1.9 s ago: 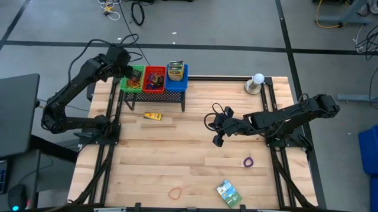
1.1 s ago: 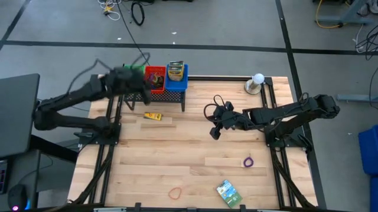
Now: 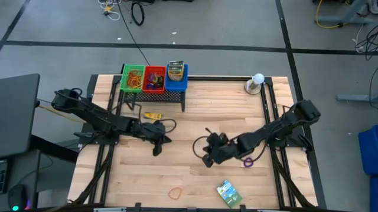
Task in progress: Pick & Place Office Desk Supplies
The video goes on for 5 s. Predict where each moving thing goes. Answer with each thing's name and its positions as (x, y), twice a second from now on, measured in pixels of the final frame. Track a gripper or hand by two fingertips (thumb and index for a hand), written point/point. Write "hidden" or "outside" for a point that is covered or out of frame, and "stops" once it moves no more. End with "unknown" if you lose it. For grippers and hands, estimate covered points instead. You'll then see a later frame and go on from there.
green and blue printed packet: (229, 194) (229, 194) (229, 194) (218, 184) (208, 170) (198, 153) (191, 142) stops
human hand: outside outside outside outside outside outside (141, 4)/(139, 7) (160, 16)/(159, 20) (189, 31)/(187, 36) (247, 43)/(245, 48) (291, 62)/(291, 67)
robot's left gripper: (172, 141)/(172, 141) (170, 154)/(170, 154) (177, 160)/(177, 160) (176, 161)/(176, 162) (169, 154)/(169, 154) (168, 155)/(168, 155) (168, 150)/(168, 150) (168, 151)/(168, 151) (166, 152)/(166, 152) (168, 147)/(168, 147) (168, 145)/(169, 145)
robot's right gripper: (203, 149)/(203, 149) (211, 174)/(211, 174) (227, 188)/(224, 182) (221, 186)/(221, 186) (208, 147)/(208, 147) (190, 133)/(188, 131) (192, 141)/(197, 135) (188, 147)/(198, 140) stops

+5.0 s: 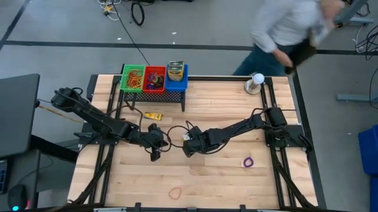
green and blue printed packet: (191, 139) (191, 139) (193, 137) (195, 136) (196, 135) hidden (198, 132) (198, 132) (197, 133) (185, 140) (179, 143)
robot's left gripper: (168, 145)/(169, 145) (163, 139)/(163, 139) (161, 139)/(161, 139) (161, 140)/(161, 140) (161, 139)/(161, 139) (158, 137)/(158, 138) (157, 137)/(157, 137) (157, 137)/(157, 137) (157, 137)/(157, 138) (160, 136)/(160, 139) (169, 138)/(168, 146)
robot's right gripper: (189, 146)/(200, 138) (188, 157)/(194, 153) (212, 146)/(213, 146) (200, 154)/(200, 154) (213, 139)/(213, 139) (193, 140)/(197, 138) (188, 142)/(196, 134) (190, 143)/(197, 136) (192, 141)/(193, 141) (186, 144)/(186, 144) (176, 148)/(176, 148)

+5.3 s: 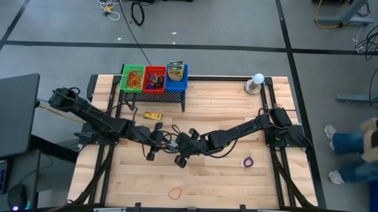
green and blue printed packet: (176, 144) (179, 139) (181, 134) (183, 131) (184, 131) (183, 131) (183, 131) (183, 131) (183, 131) (183, 131) (175, 116)
robot's left gripper: (172, 144)/(170, 149) (171, 147)/(171, 147) (176, 135)/(176, 136) (182, 127)/(182, 127) (182, 126)/(182, 127) (181, 126)/(182, 130) (179, 116)/(180, 121) (170, 121)/(170, 121) (164, 120)/(164, 120) stops
robot's right gripper: (175, 148)/(175, 147) (180, 146)/(181, 144) (202, 134)/(202, 133) (205, 131)/(205, 130) (203, 131)/(204, 130) (203, 131)/(203, 130) (201, 131)/(201, 130) (192, 130)/(193, 126) (185, 131)/(185, 120) (186, 135)/(186, 128) (181, 122)/(181, 118)

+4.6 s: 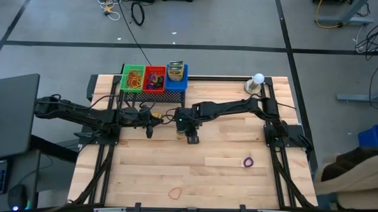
green and blue printed packet: (183, 131) (173, 112) (175, 74) (175, 74) (175, 75) (176, 77) stops
robot's left gripper: (164, 121)/(164, 121) (164, 121)/(164, 121) (164, 121)/(164, 121) (164, 121)/(164, 121) (164, 121)/(164, 121) (164, 122)/(164, 123) (164, 125)/(164, 126) (164, 128)/(164, 128) (164, 137)/(164, 137) (171, 161)/(171, 161) (176, 184)/(176, 188)
robot's right gripper: (186, 135)/(186, 129) (178, 113)/(178, 109) (180, 78)/(180, 75) (180, 81)/(181, 77) (179, 79)/(180, 73) (178, 77)/(179, 70) (181, 86)/(181, 83) (180, 116)/(180, 116) (208, 137)/(208, 137) (220, 142)/(220, 142) (220, 145)/(220, 145)

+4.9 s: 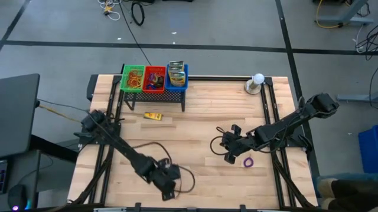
orange rubber band: (175, 193) (176, 193) (177, 193) (177, 193) hidden (135, 75) (133, 77) stops
robot's left gripper: (175, 180)/(176, 184) (176, 188)/(177, 192) (177, 188)/(177, 188) (176, 173)/(176, 173) (167, 121)/(167, 121) (137, 82)/(137, 82) (133, 76)/(133, 76) (132, 75)/(136, 76) (144, 70)/(146, 72) (173, 100)/(173, 101) (187, 122)/(187, 122)
robot's right gripper: (220, 145)/(220, 145) (220, 145)/(220, 145) (219, 145)/(219, 145) (218, 144)/(218, 144) (217, 142)/(217, 142) (215, 133)/(215, 133) (213, 129)/(213, 129) (212, 130)/(213, 130) (213, 138)/(213, 138) (227, 143)/(227, 143) (249, 157)/(248, 153)

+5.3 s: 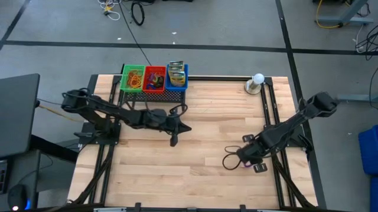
purple hair tie: (249, 162) (242, 158) (236, 154) (228, 149) (215, 139) (206, 132) (203, 131) (193, 117) (166, 88) (158, 79) (155, 77)
robot's left gripper: (191, 129)/(191, 129) (192, 129)/(192, 130) (192, 129)/(192, 129) (191, 129)/(192, 132) (190, 129)/(192, 134) (200, 128)/(203, 134) (202, 131)/(202, 133) (192, 119)/(192, 119) (173, 93)/(173, 93) (158, 85)/(159, 85) (154, 81)/(155, 81)
robot's right gripper: (251, 162)/(249, 156) (246, 164)/(245, 160) (245, 163)/(244, 162) (229, 149)/(229, 148) (217, 138)/(217, 138) (208, 131)/(209, 131) (206, 132)/(207, 132) stops

